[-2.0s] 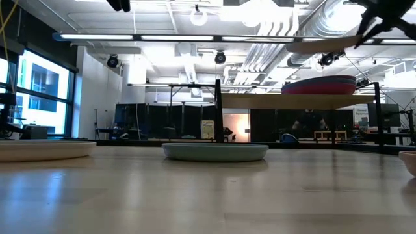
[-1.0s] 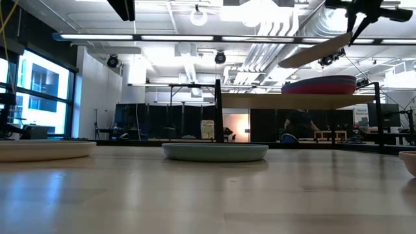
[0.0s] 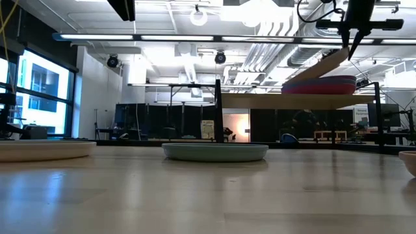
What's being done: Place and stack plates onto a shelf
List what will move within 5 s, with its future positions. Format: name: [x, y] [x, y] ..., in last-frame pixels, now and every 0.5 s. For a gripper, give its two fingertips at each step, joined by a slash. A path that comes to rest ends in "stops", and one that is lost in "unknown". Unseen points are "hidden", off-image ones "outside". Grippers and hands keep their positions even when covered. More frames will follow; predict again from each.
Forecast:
beige plate: [317, 68] [317, 69] [317, 74] [317, 80] stops
robot's left gripper: [133, 22]/[128, 22] [133, 22]/[128, 22] [133, 22]/[128, 22] [132, 22]/[126, 21] [118, 40]/[112, 40] [86, 69]/[79, 69] [56, 95]/[49, 95] [36, 108]/[29, 109] [42, 103]/[32, 97] stops
robot's right gripper: [346, 61]/[346, 61] [344, 62]/[347, 62] [343, 62]/[351, 62] [350, 62]/[361, 62] [339, 51]/[349, 53] [327, 33]/[335, 39] [328, 34]/[336, 40] [332, 44]/[337, 51] [381, 66]/[368, 74] outside/[390, 114] outside/[388, 148]

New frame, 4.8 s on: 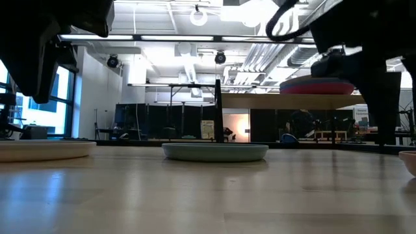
orange plate: [410, 163] [410, 163] [410, 164] [407, 157] [393, 136] [348, 96] [261, 59] [256, 67] [251, 74] [251, 80] [252, 86]
robot's left gripper: [41, 103]/[31, 97] [41, 103]/[31, 97] [41, 103]/[32, 97] [42, 103]/[32, 97] [42, 103]/[32, 97] [42, 103]/[32, 97] [50, 104]/[41, 98] [62, 106]/[55, 100] [68, 106]/[62, 102] [79, 108]/[75, 104] [79, 108]/[75, 104]
robot's right gripper: outside/[391, 136] outside/[387, 161] [411, 170]/[396, 167] outside [388, 118]/[388, 118] [338, 71]/[338, 71] [291, 53]/[291, 53] [278, 55]/[278, 55] [278, 66]/[278, 66] [275, 79]/[275, 79] [279, 81]/[279, 81]

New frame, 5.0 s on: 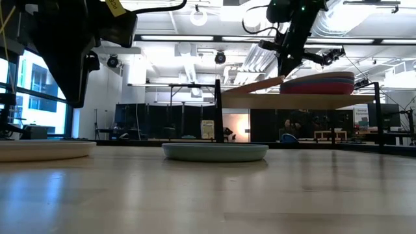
robot's left gripper: [79, 108]/[75, 104] [80, 108]/[75, 104] [79, 108]/[75, 104] [79, 108]/[74, 104] [80, 108]/[75, 104] [82, 108]/[77, 104] [96, 110]/[99, 107] [103, 113]/[107, 110] [102, 113]/[106, 111] [106, 112]/[111, 110] [106, 112]/[111, 109]
robot's right gripper: [279, 81]/[279, 81] [276, 81]/[276, 81] [276, 87]/[276, 87] [275, 87]/[275, 87] [276, 88]/[276, 88] [275, 88]/[275, 88] [272, 87]/[274, 87] [261, 80]/[265, 82] [254, 56]/[258, 61] [259, 70]/[262, 74] [257, 77]/[261, 80]

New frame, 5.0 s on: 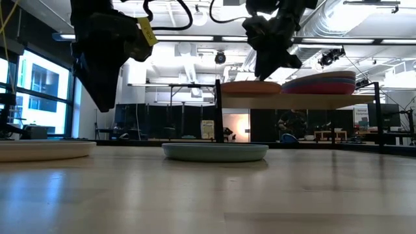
pale green plate: [215, 151] [215, 151] [215, 151] [215, 151] [215, 151] [215, 151] [215, 151] [213, 151] [213, 152] [215, 152] [222, 146]
robot's left gripper: [106, 112]/[111, 109] [106, 112]/[110, 109] [106, 112]/[110, 110] [99, 112]/[103, 109] [41, 109]/[37, 109] outside outside outside outside outside outside
robot's right gripper: [257, 77]/[261, 80] [259, 82]/[263, 84] [257, 71]/[261, 75] [269, 61]/[273, 66] [272, 84]/[277, 88] [265, 109]/[276, 113] [259, 140]/[273, 141] [256, 149]/[269, 150] [259, 158]/[270, 158] [270, 158]/[271, 158] [273, 140]/[273, 140]

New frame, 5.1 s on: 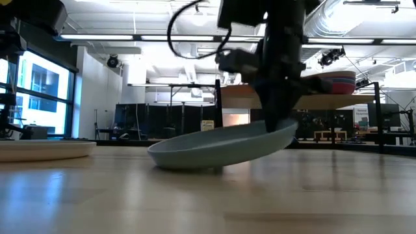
pale green plate: [223, 145] [218, 107] [219, 38] [234, 51] [249, 65] [250, 74] [248, 80] [246, 81] [246, 80] [246, 84] [250, 86]
robot's left gripper: outside outside [7, 104]/outside [33, 107]/[29, 107] [53, 109]/[52, 110] [66, 111]/[67, 112] stops
robot's right gripper: [272, 132]/[272, 132] [265, 95]/[265, 95] [260, 47]/[260, 47] [270, 44]/[270, 44] [281, 60]/[281, 60] [275, 76]/[275, 76] [275, 79]/[275, 79] [273, 85]/[273, 85] [273, 86]/[273, 86] [272, 86]/[277, 87] [261, 81]/[266, 83]

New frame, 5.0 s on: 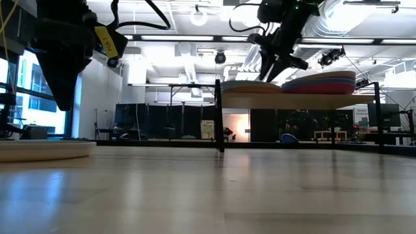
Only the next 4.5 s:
cream plate: [38, 150] [38, 150] [38, 150] [38, 150] [38, 150] [38, 150] [38, 150] [37, 150] [40, 147] [52, 135]
robot's left gripper: [65, 111]/[66, 111] [71, 111]/[73, 112] [69, 112]/[71, 112] [74, 112]/[77, 112] [59, 111]/[59, 112] [50, 114]/[50, 113] [32, 143]/[32, 145] [23, 159]/[24, 161] [24, 162]/[24, 162] [54, 120]/[54, 120]
robot's right gripper: [261, 81]/[266, 83] [263, 90]/[268, 92] [270, 94]/[275, 95] [254, 88]/[258, 90] [237, 59]/[241, 62] [245, 43]/[249, 46] stops

